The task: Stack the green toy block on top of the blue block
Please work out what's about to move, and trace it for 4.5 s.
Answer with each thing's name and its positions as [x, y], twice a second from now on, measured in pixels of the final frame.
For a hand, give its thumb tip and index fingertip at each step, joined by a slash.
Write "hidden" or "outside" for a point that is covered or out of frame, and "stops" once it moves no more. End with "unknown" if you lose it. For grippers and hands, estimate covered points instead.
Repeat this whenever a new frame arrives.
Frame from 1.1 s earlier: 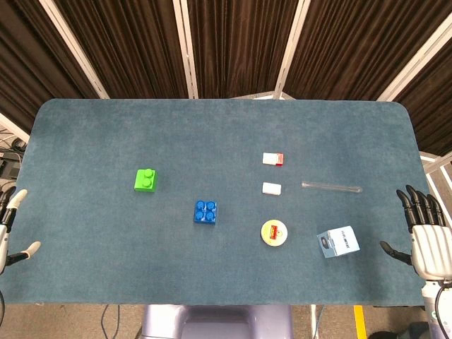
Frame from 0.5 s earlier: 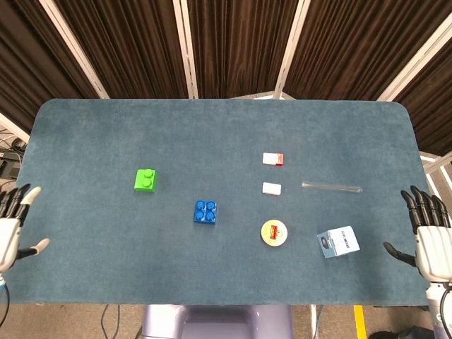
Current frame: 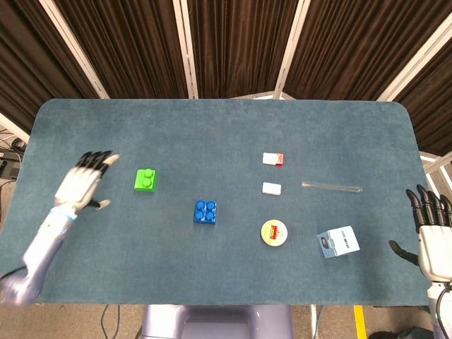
green toy block: [145, 181] [145, 181] [146, 181] [150, 181] [175, 188] [200, 204] [205, 208] stops
left robot hand: [109, 202]/[117, 156] [132, 194]/[148, 153] [142, 195]/[155, 165] [149, 194]/[157, 167] [173, 202]/[183, 175] [196, 218]/[211, 191] [201, 221]/[215, 195] [201, 223]/[215, 197] [201, 223]/[216, 197] [195, 216]/[215, 180]
right robot hand: [391, 242]/[408, 190] [404, 239]/[424, 189] [404, 239]/[424, 189] [405, 239]/[425, 188] [407, 238]/[429, 187] [413, 237]/[439, 186] stops

